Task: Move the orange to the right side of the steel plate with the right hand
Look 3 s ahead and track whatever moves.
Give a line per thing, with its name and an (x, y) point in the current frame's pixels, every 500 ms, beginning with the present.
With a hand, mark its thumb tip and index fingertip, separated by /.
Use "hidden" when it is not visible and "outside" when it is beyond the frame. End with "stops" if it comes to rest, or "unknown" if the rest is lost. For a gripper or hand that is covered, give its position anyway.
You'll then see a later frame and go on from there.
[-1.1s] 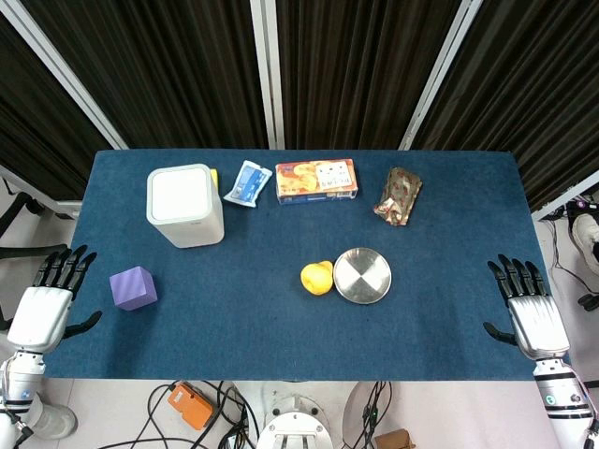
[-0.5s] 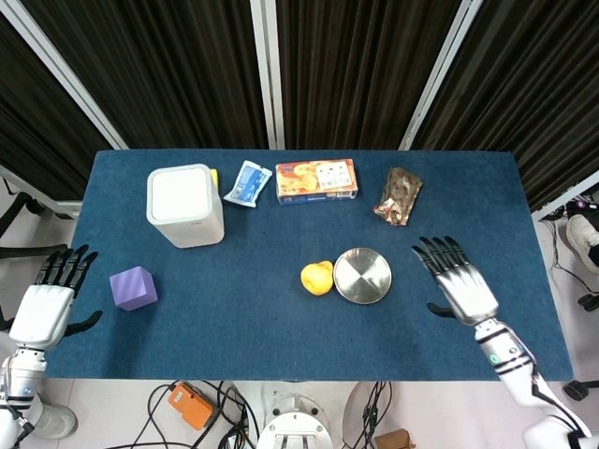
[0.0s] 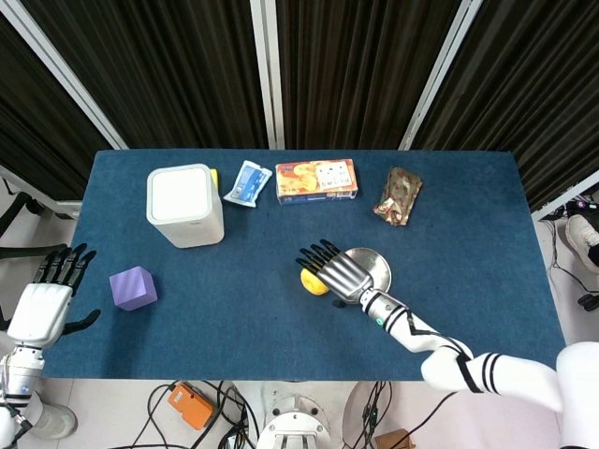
yellow-orange fruit: (317, 278) (321, 275) (350, 256) (400, 268) (414, 279) stops
right robot hand: (334, 303)/(298, 260) (332, 292)/(308, 256) (356, 274)/(341, 237) (406, 286)/(395, 247) (424, 297)/(411, 253) (462, 312)/(458, 257) (507, 335)/(519, 276)

